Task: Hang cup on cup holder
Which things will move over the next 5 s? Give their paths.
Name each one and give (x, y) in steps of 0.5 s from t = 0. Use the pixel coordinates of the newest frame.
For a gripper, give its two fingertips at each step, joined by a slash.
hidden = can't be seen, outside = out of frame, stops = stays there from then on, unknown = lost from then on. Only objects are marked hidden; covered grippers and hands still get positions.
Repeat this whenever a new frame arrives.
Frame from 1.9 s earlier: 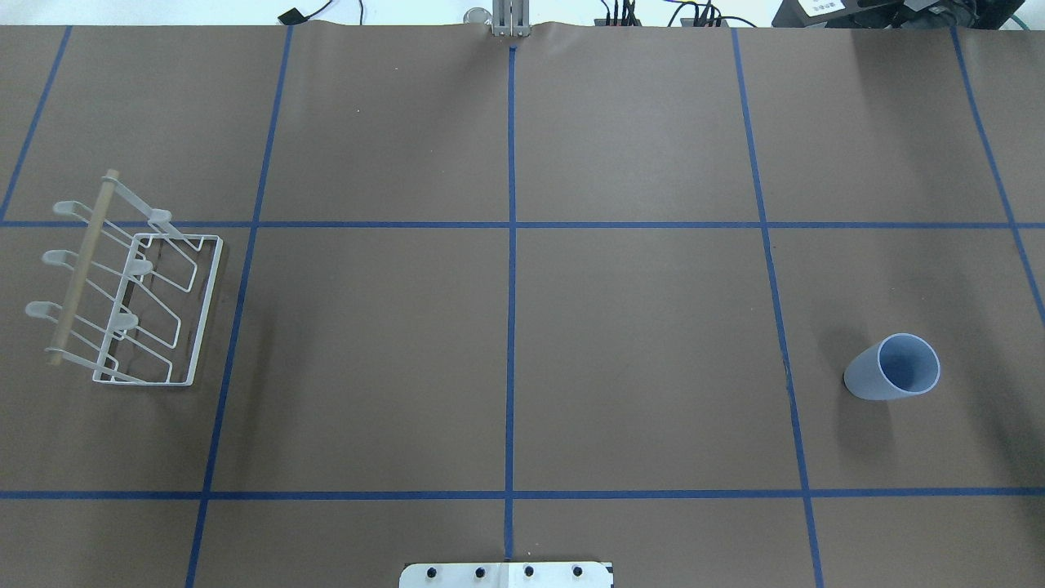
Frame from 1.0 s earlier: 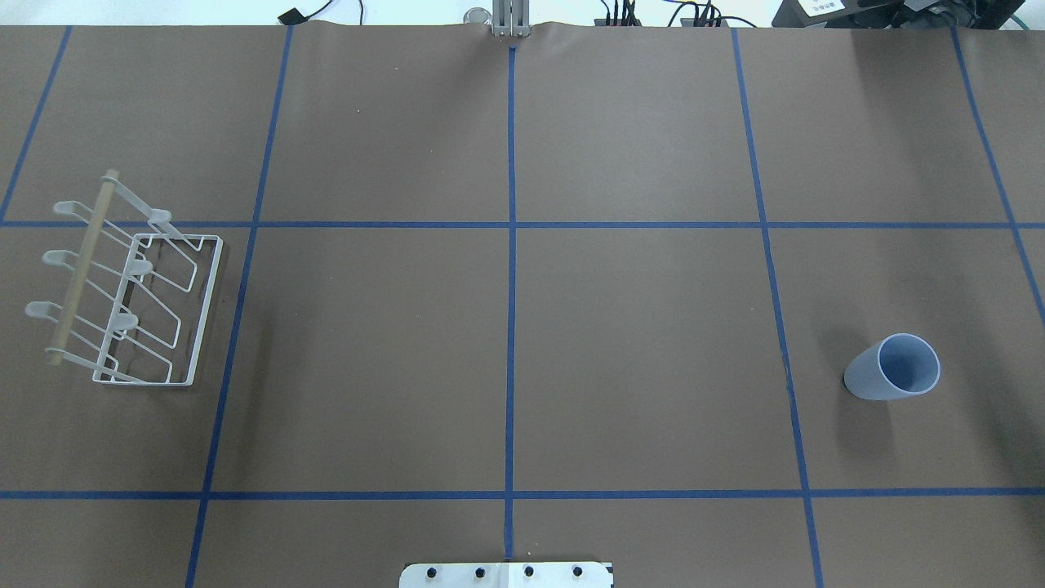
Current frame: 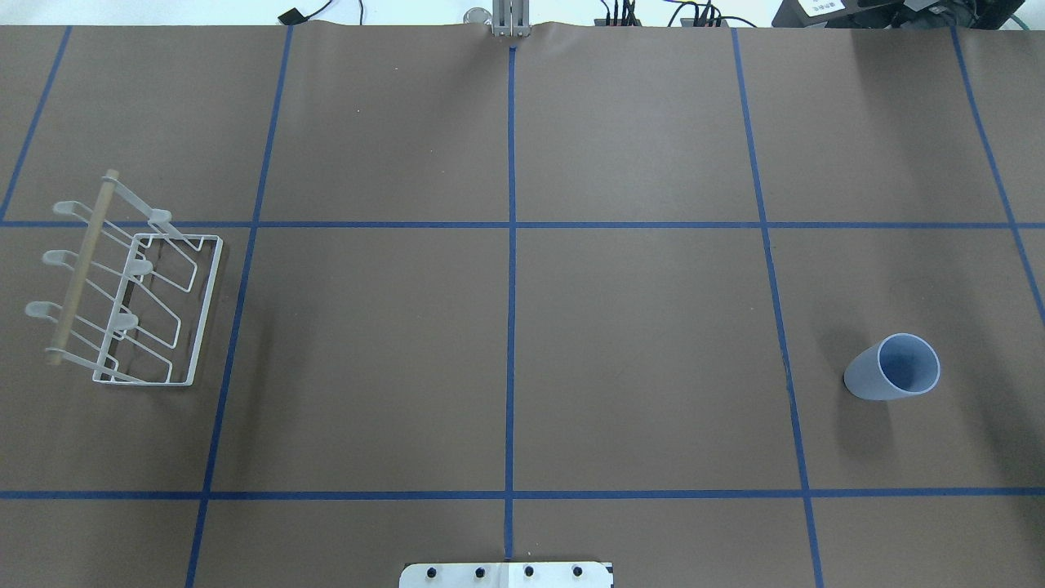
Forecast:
light blue cup: (893, 366) (893, 366) (893, 366) (893, 366) (893, 366) (893, 366) (894, 366) (896, 359) (879, 328) (803, 263) (730, 231)
robot's left gripper: outside outside outside outside outside outside outside outside outside outside/(40, 145) (98, 143)/(138, 102)
robot's right gripper: outside outside (1026, 250)/outside (943, 291)/(999, 281) (921, 353)/(967, 333) (910, 365)/(952, 344) (909, 364)/(935, 352) (916, 360)/(918, 359) (914, 326)/(916, 325) (833, 258)/(835, 258) (763, 235)/(766, 236)

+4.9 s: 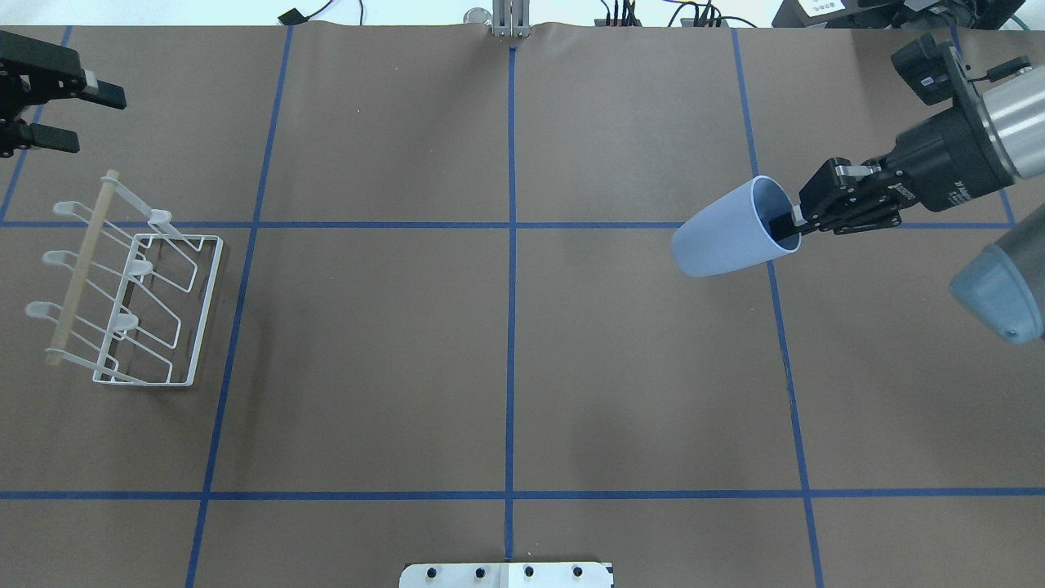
light blue cup: (736, 229) (687, 240) (618, 231) (558, 230) (529, 229) (515, 225) (506, 222) (500, 221) (495, 223) (490, 228) (486, 237)
robot's left gripper: (83, 142)/(125, 102) (222, 159)/(257, 105) (318, 221)/(359, 170) (351, 228)/(387, 172) (404, 246)/(408, 179) (431, 267)/(419, 197) (437, 260)/(421, 187) (438, 248)/(412, 166) (447, 262)/(423, 180) (465, 268)/(443, 186) (470, 265)/(452, 190)
robot's right gripper: (772, 235)/(773, 236) (708, 252)/(710, 253) (666, 249)/(668, 250) (591, 254)/(592, 257) (553, 252)/(554, 255) (537, 245)/(538, 248) (544, 250)/(544, 254) (543, 259)/(543, 262) (536, 256)/(536, 260) (526, 269)/(527, 273) (525, 274)/(525, 277)

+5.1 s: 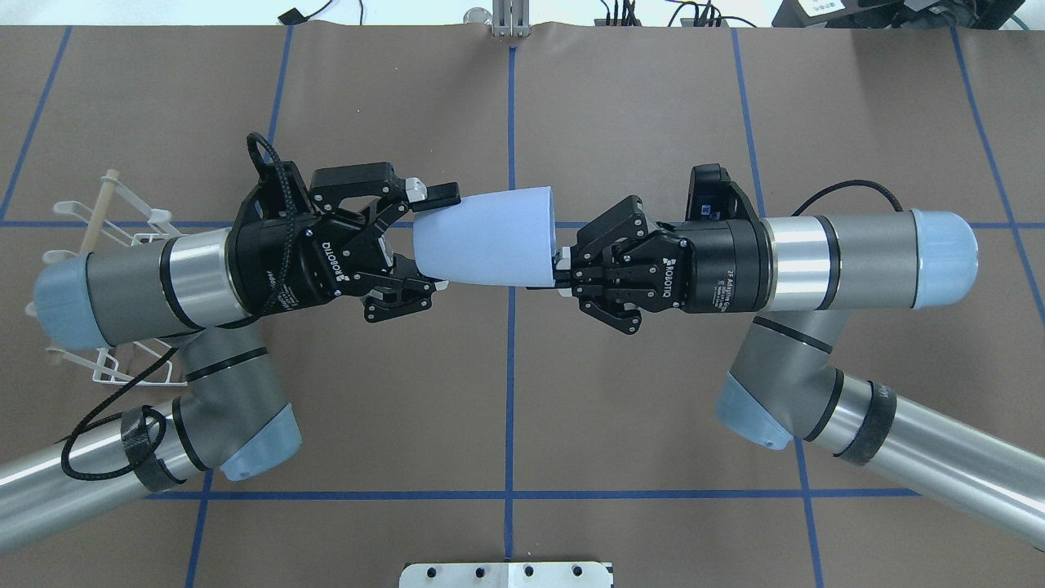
light blue cup: (485, 238) (461, 200) (436, 162) (390, 111) (276, 79) (189, 76) (154, 126) (126, 171) (138, 191) (156, 211) (174, 224)
robot's left gripper: (471, 263)/(453, 192) (471, 260)/(455, 198) (458, 240)/(442, 178) (364, 129)/(363, 72) (220, 58)/(241, 16) (143, 61)/(186, 43) (92, 112)/(147, 108) (92, 150)/(149, 152) (105, 168)/(161, 171) (120, 187)/(174, 191) (131, 195)/(183, 199)
robot's right gripper: (525, 273)/(525, 277) (526, 257)/(527, 272) (592, 200)/(587, 267) (697, 214)/(693, 258) (787, 211)/(800, 223) (869, 206)/(905, 201) (915, 190)/(959, 173) (938, 184)/(983, 168) (949, 193)/(994, 175) (951, 197)/(994, 180) (958, 190)/(1002, 173)

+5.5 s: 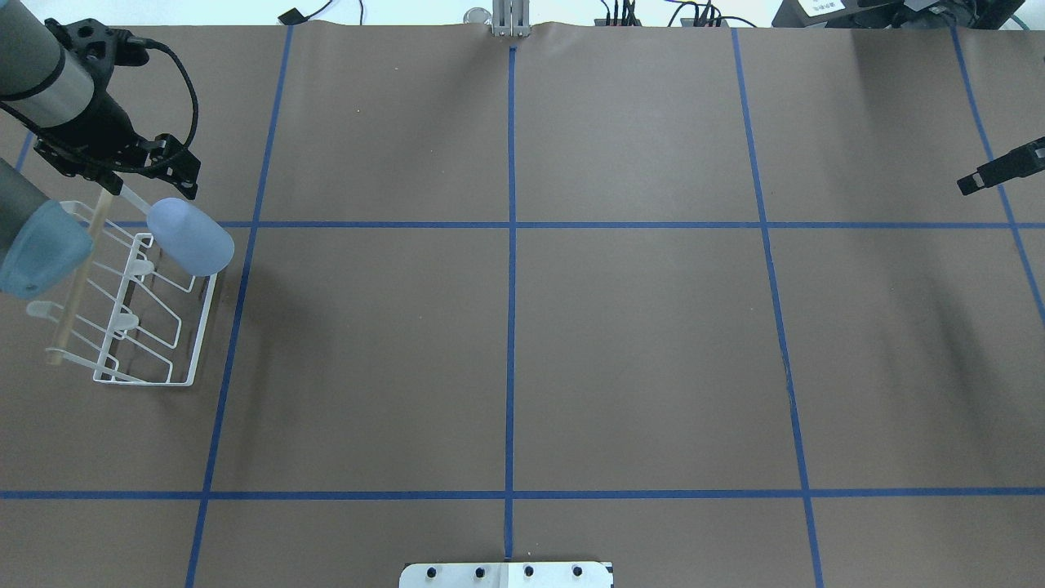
robot's left gripper: (123, 189)/(191, 194) (56, 167)/(128, 178) outside outside outside outside outside outside outside outside outside
robot's right gripper: (957, 189)/(1001, 172) (965, 187)/(1012, 172) (1043, 184)/outside outside outside outside outside outside stops

